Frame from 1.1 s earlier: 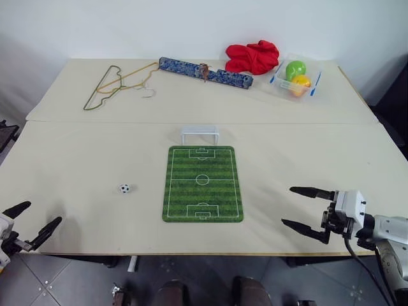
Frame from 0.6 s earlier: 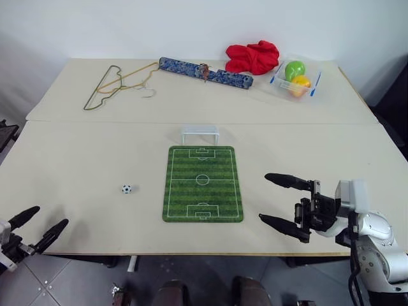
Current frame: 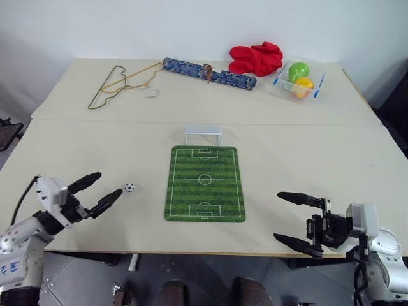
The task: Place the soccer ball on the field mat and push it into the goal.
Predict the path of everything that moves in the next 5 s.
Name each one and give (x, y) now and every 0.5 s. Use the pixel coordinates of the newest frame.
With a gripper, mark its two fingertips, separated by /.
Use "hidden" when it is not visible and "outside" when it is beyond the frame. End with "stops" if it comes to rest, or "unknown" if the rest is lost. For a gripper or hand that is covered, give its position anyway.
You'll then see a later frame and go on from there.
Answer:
small soccer ball: (127, 189) (130, 186) (150, 182) (200, 200) (209, 212) (207, 209) (207, 207) (207, 207) (207, 207) (209, 194) (214, 171)
left gripper: (101, 173)/(122, 190) (121, 178)/(135, 189) (150, 177)/(156, 185) (202, 194)/(204, 206) (212, 205)/(213, 220) (211, 198)/(213, 218) (208, 190)/(210, 210) (164, 228)/(164, 236) (196, 225)/(197, 231) (192, 195)/(194, 199) (169, 154)/(171, 158)
right gripper: (277, 194)/(273, 234) (281, 201)/(276, 240) (288, 206)/(280, 245) (301, 209)/(293, 248) (304, 209)/(296, 248) (300, 207)/(292, 246) (295, 204)/(288, 242) (294, 198)/(288, 235) (299, 202)/(294, 239) (307, 193)/(296, 226) (320, 178)/(297, 203)

